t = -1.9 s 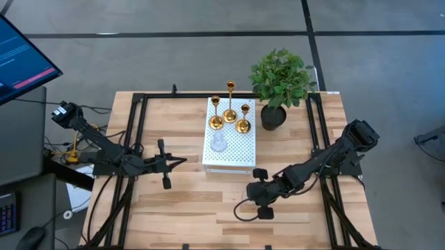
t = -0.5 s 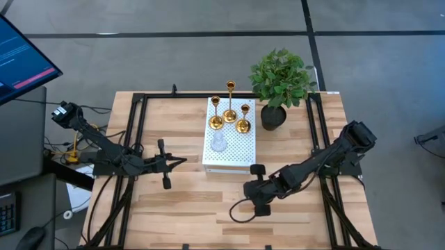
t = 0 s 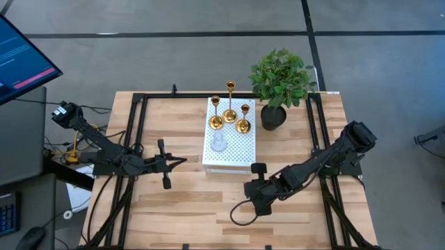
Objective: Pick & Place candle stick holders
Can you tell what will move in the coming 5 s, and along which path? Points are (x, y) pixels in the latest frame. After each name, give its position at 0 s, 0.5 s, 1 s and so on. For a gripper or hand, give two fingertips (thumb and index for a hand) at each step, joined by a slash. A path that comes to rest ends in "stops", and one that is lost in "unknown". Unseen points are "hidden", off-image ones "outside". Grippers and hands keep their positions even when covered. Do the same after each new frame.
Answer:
robot's right gripper: (248, 189)/(248, 189) (244, 188)/(244, 188) (238, 159)/(238, 159) (241, 142)/(241, 142) (239, 142)/(239, 142) (239, 143)/(239, 139) (238, 145)/(238, 138) (248, 153)/(248, 152) (260, 164)/(260, 164) (264, 181)/(264, 181) (270, 163)/(270, 163)

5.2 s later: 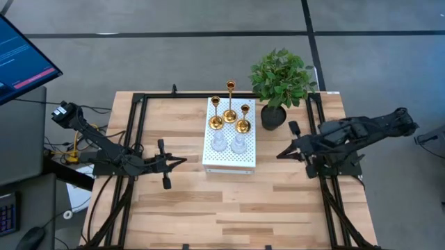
robot's left gripper: (187, 160)/(187, 160) (187, 160)/(187, 160) (187, 159)/(187, 160) (187, 159)/(187, 160) (187, 159)/(187, 160) (187, 160)/(187, 160) (187, 159)/(187, 160) (187, 159)/(187, 160) (187, 159)/(187, 160) (187, 159)/(187, 159) (188, 148)/(188, 148)
robot's right gripper: (277, 159)/(277, 159) (282, 152)/(282, 152) (286, 143)/(286, 143) (292, 143)/(292, 143) (282, 150)/(282, 150) stops

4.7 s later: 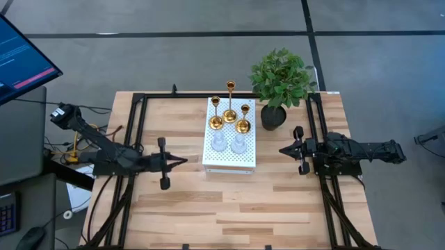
robot's left gripper: (188, 160)/(188, 160) (186, 146)/(186, 147) (179, 145)/(179, 145) (167, 145)/(167, 145) (160, 140)/(160, 141) (162, 142)/(162, 142) (172, 151)/(172, 151) (177, 156)/(177, 157) (178, 158)/(178, 159) (180, 161)/(180, 162) (181, 163)/(181, 163)

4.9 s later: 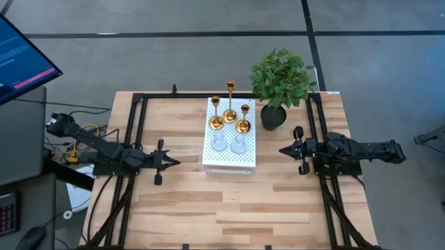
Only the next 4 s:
human hand: outside outside outside outside outside outside (1, 249)/(7, 245) (9, 248)/(26, 233) (12, 248)/(30, 232)
robot's left gripper: (181, 163)/(181, 163) (181, 163)/(181, 163) (176, 155)/(176, 155) (176, 147)/(176, 147) (175, 165)/(175, 165) (177, 161)/(177, 162) stops

